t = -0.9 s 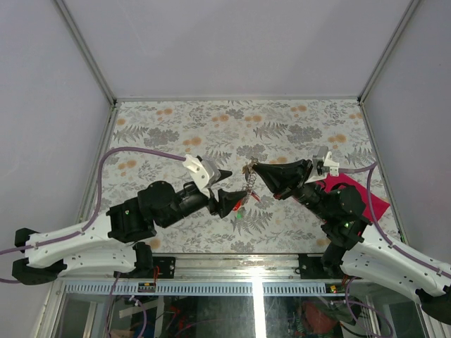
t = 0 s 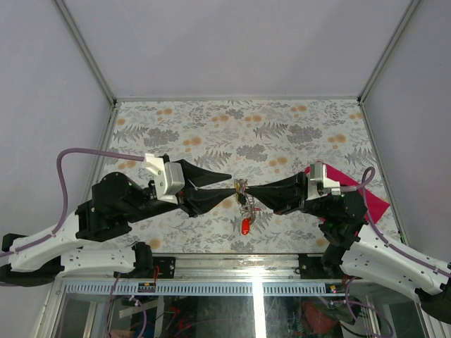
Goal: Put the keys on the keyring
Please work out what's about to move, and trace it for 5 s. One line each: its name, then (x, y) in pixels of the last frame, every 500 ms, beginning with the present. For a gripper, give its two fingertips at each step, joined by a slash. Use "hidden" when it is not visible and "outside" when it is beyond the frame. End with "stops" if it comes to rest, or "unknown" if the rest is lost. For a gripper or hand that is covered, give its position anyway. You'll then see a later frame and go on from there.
keyring with keys and colored tags: (246, 203) (244, 213) (244, 219) (244, 221) (244, 221) (243, 219) (235, 211) (222, 206) (218, 197) (214, 194) (214, 194)
robot's left gripper: (235, 178)/(238, 189) (242, 196)/(244, 204) (242, 198)/(243, 205) (242, 197)/(243, 204) (244, 200)/(244, 204) (244, 203)/(244, 204) (236, 193)/(236, 193) (221, 190)/(221, 190) (208, 175)/(210, 176) (172, 148)/(192, 151) (141, 166)/(168, 165)
robot's right gripper: (247, 188)/(247, 188) (246, 196)/(246, 196) (246, 199)/(246, 199) (245, 201)/(245, 201) (245, 201)/(245, 201) (249, 199)/(250, 191) (265, 173)/(277, 162) (262, 180)/(285, 168) (259, 186)/(283, 175) (276, 166)/(300, 164) (308, 170)/(334, 170)

